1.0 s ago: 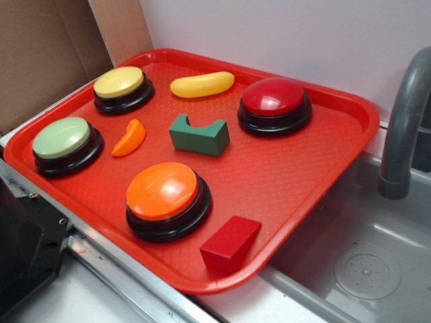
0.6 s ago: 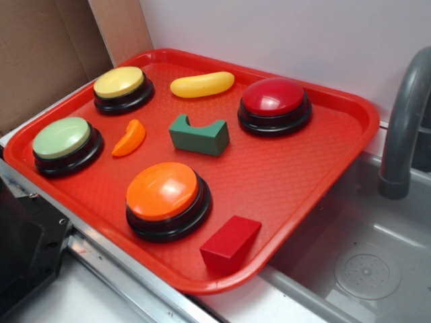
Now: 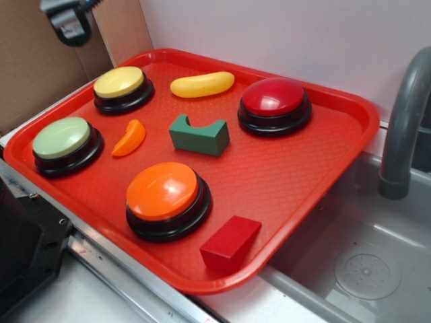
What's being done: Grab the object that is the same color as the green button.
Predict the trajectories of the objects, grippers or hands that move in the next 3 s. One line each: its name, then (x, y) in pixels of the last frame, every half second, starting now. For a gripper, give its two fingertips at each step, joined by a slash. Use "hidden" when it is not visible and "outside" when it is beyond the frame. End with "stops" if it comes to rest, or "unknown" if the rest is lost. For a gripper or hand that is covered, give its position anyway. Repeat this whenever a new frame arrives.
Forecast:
green arch block: (199, 135) (199, 135) (199, 135) (199, 135) (192, 125) (175, 98) (157, 71)
robot's right gripper: (91, 5)/(91, 34) (150, 45)/(135, 79) (181, 88)/(167, 122) (205, 117)/(187, 151) (195, 121)/(182, 152) (190, 124)/(182, 148) (138, 63)/(141, 87)

